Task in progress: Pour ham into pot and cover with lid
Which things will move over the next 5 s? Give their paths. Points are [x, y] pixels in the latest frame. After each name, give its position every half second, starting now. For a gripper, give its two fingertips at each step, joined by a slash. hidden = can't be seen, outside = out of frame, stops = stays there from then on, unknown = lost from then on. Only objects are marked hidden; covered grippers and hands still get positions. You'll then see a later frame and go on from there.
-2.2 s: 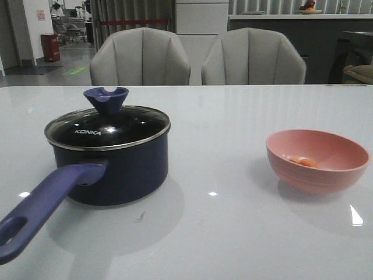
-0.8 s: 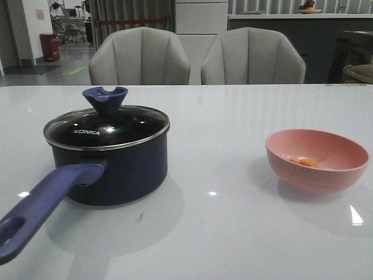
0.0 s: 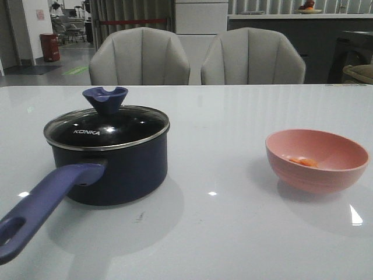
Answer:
glass lid with blue knob: [107, 124] [107, 124] [107, 124] [107, 124] [107, 124] [107, 124] [107, 124] [106, 109] [61, 87] [1, 109] [1, 166]
left gripper: outside outside [0, 29]/[20, 31] [24, 54]/[59, 56] [49, 78]/[97, 81] [73, 103]/[136, 106] [82, 108]/[134, 110] [80, 93]/[132, 94] [77, 71]/[128, 73] outside outside

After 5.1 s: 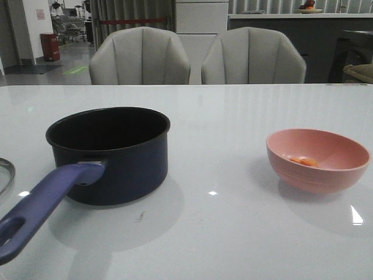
pink bowl: [318, 161] [318, 161] [318, 161] [318, 161] [318, 161] [318, 161] [318, 161] [318, 161] [318, 161] [318, 161] [290, 129]
orange ham slices: [305, 164] [305, 164] [305, 164] [305, 164] [305, 164] [305, 164] [305, 164] [305, 164] [305, 164] [305, 164] [279, 135]
right gripper: outside outside outside outside outside outside outside outside outside [343, 141]/[372, 143] [315, 116]/[342, 117]

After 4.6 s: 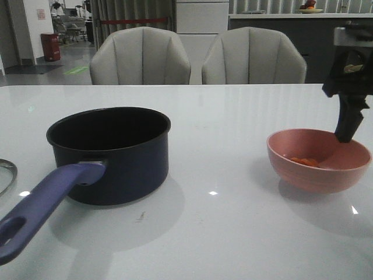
pink bowl: [318, 161] [283, 122] [249, 83] [158, 45] [112, 41] [96, 43] [99, 36] [132, 33] [243, 64] [305, 127] [305, 162]
orange ham slices: [305, 164] [273, 128] [241, 92] [156, 64] [119, 73] hidden hidden hidden hidden hidden hidden
right gripper: [343, 141]/[372, 143] [309, 110]/[335, 111] [275, 80]/[297, 79] [184, 44]/[203, 45] [124, 38]/[145, 43] [119, 59]/[135, 64] [119, 52]/[136, 56] [156, 33]/[177, 33] [270, 64]/[293, 64] [332, 128]/[354, 129] [327, 160]/[353, 161]

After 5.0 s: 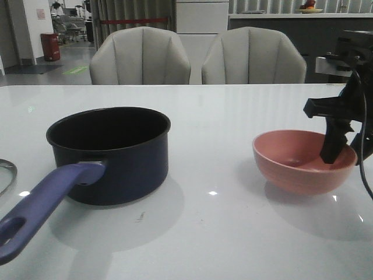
right gripper: [328, 161]/[353, 163] [323, 77]/[356, 78] outside outside outside outside outside outside outside outside outside

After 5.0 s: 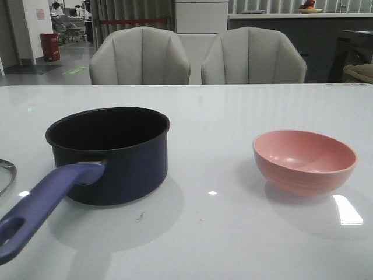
glass lid with blue knob: [1, 176] [1, 174] [1, 159] [16, 121] [57, 100] [104, 107] [111, 113] [106, 114] [104, 118] [105, 120] [106, 122]
left gripper: outside outside outside outside [32, 82]/[76, 84] [81, 91]/[125, 95] [88, 96]/[132, 102] [82, 96]/[127, 102] [69, 86]/[110, 92] [40, 55]/[71, 60] [11, 24]/[31, 28]

